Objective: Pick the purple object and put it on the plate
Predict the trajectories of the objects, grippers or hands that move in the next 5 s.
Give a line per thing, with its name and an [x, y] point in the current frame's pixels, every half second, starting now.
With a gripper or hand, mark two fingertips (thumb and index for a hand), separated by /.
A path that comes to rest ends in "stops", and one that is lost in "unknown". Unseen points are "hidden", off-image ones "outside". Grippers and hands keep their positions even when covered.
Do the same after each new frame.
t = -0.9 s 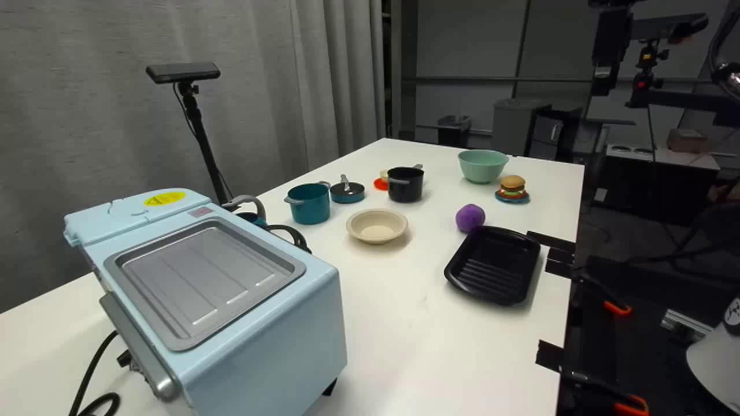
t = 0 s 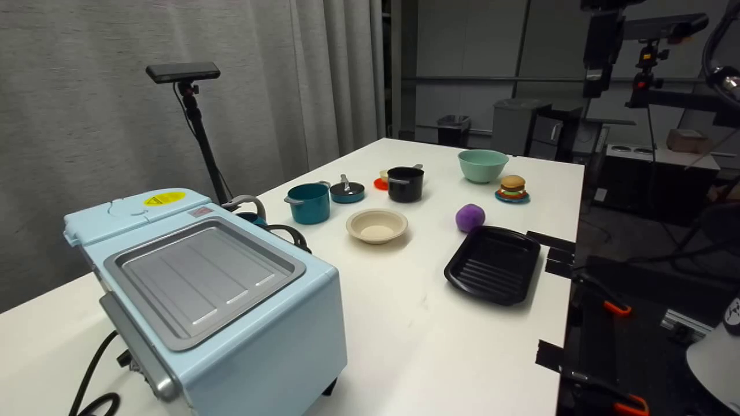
purple plush ball: [469, 218] [469, 218] [469, 218] [469, 218] [470, 218] [469, 212] [448, 182] [423, 168] [396, 189] [383, 197] [380, 204]
robot gripper: [590, 97]/[604, 90] [543, 128]/[560, 118] [497, 159]/[516, 146] [464, 190]/[485, 176] [461, 215]/[481, 200] [460, 219]/[474, 206] [439, 186]/[452, 177] [415, 170]/[427, 163] [390, 190]/[403, 182] [377, 198]/[389, 190] [373, 200]/[389, 191]
human hand: outside outside outside outside outside outside outside outside [715, 175]/[699, 184] [703, 191]/[685, 200] outside

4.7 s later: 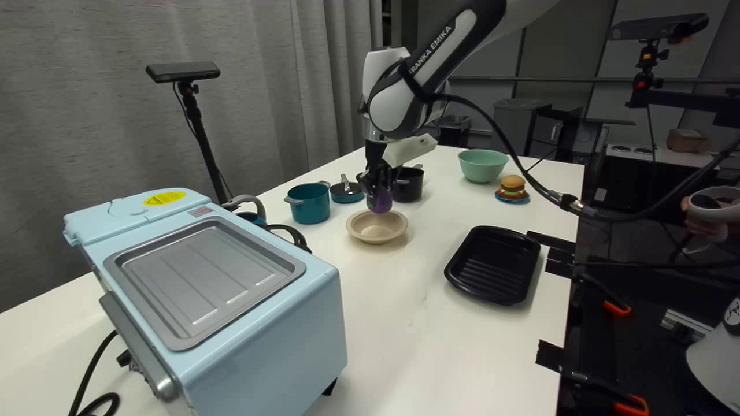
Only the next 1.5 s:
purple plush ball: [379, 199] [380, 206] [381, 214] [382, 221]

